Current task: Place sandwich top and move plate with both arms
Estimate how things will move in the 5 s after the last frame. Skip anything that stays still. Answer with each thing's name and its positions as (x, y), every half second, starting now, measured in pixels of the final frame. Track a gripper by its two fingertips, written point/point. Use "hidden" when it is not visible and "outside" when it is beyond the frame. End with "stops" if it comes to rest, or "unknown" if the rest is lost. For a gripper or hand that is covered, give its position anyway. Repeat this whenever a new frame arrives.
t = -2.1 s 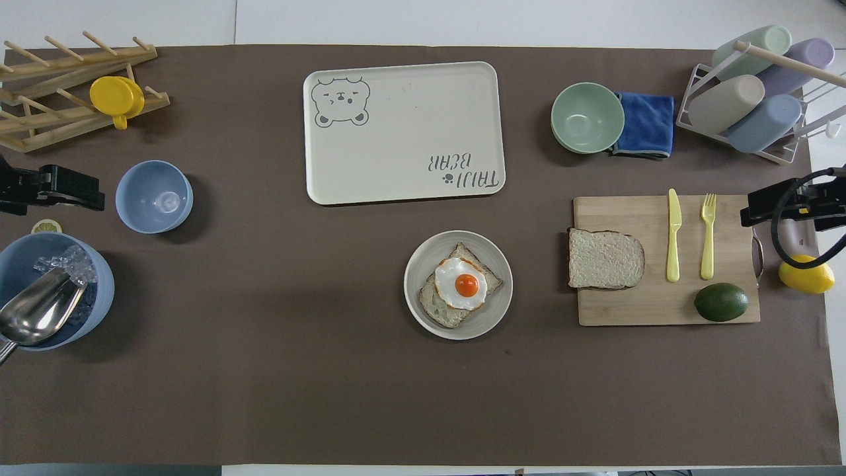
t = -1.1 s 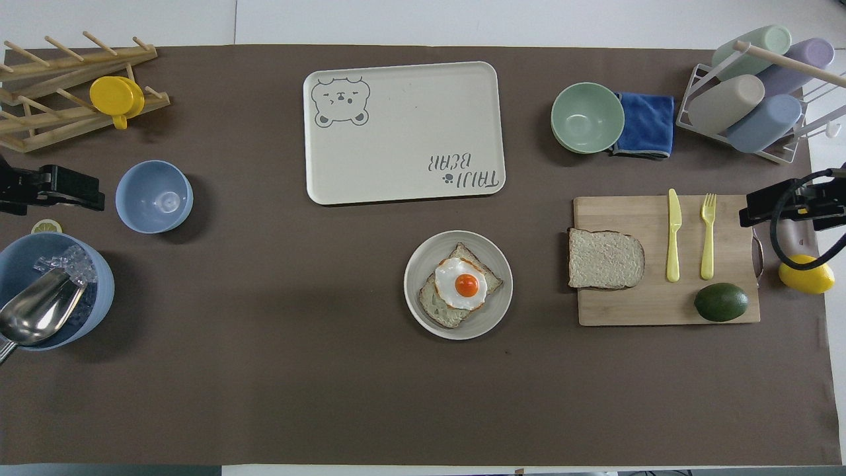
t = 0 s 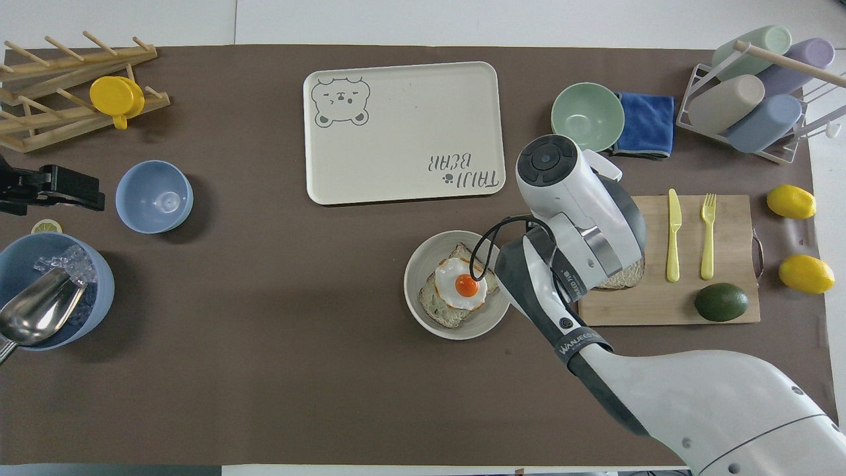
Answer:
plain bread slice: (605, 259) (605, 259) hidden hidden hidden (556, 266) hidden hidden hidden (463, 278) (463, 278)
robot's left gripper: (96, 201)/(22, 206) (96, 201)/(22, 206) (97, 201)/(23, 206) (97, 201)/(24, 206) (97, 201)/(23, 206) (95, 201)/(21, 206) (95, 201)/(21, 206) (98, 206)/(25, 211) (104, 217)/(32, 222) (115, 219)/(46, 225) (187, 222)/(128, 231)
robot's right gripper: (598, 232)/(549, 236) (602, 244)/(554, 247) (600, 252)/(560, 254) (585, 254)/(572, 255) (577, 256)/(573, 257) (512, 261)/(507, 262) (463, 264)/(458, 264) (438, 275)/(433, 275) (445, 275)/(422, 276) (503, 241)/(447, 239) (705, 230)/(638, 225)

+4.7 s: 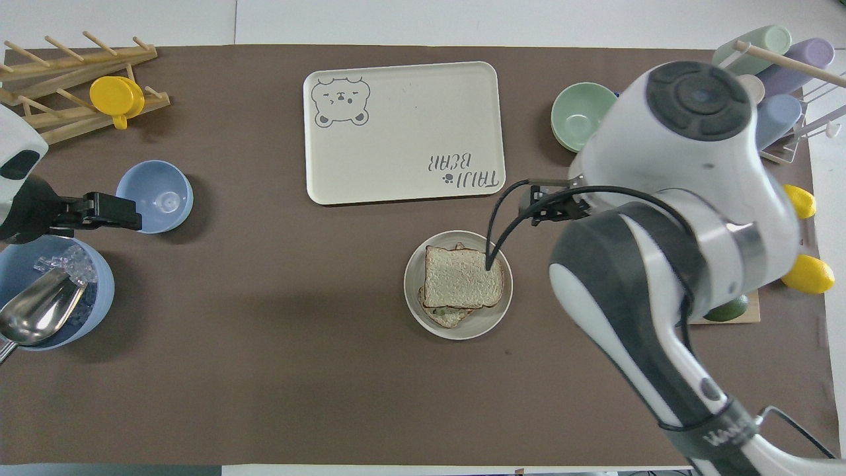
plain bread slice: (463, 278) (463, 278) (463, 278) (463, 278) (463, 278) (463, 278) (463, 278) (465, 278) (465, 276) (445, 246) (396, 162)
round white plate: (457, 284) (457, 284) (457, 284) (457, 284) (457, 284) (457, 284) (458, 284) (460, 284) (460, 283) (441, 257) (397, 177)
bread slice with fried egg: (460, 286) (460, 286) (460, 286) (460, 286) (460, 286) (460, 286) (460, 286) (462, 286) (463, 285) (442, 260) (398, 182)
robot's left gripper: (132, 220)/(68, 228) (233, 226)/(178, 234) (355, 253)/(306, 257) (396, 261)/(351, 266) (409, 273)/(366, 279) (414, 281)/(384, 287) (416, 286)/(395, 291) (416, 288)/(406, 290) (411, 289)/(410, 289) (391, 270)/(390, 270) (341, 192)/(339, 193)
robot's right gripper: (588, 224)/(527, 219) (747, 237)/(676, 234) (772, 235)/(704, 235) (805, 233)/(735, 233) (821, 229)/(751, 226) stops

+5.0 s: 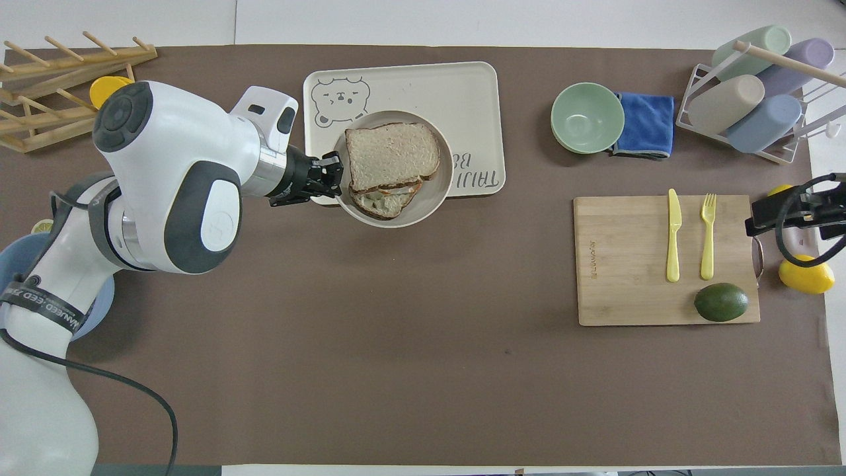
plain bread slice: (391, 155) (397, 133) (393, 127) (409, 135) stops
round white plate: (393, 169) (395, 146) (391, 138) (407, 146) stops
bread slice with fried egg: (394, 175) (396, 150) (393, 142) (408, 149) stops
robot's left gripper: (337, 187)/(335, 188) (343, 157)/(341, 158) (347, 145)/(345, 145) (358, 153)/(356, 154) (369, 152)/(342, 160) (362, 151)/(321, 163) (302, 131)/(258, 148) (184, 130)/(129, 150) (107, 166)/(39, 188) (85, 190)/(14, 202) (99, 209)/(26, 216)

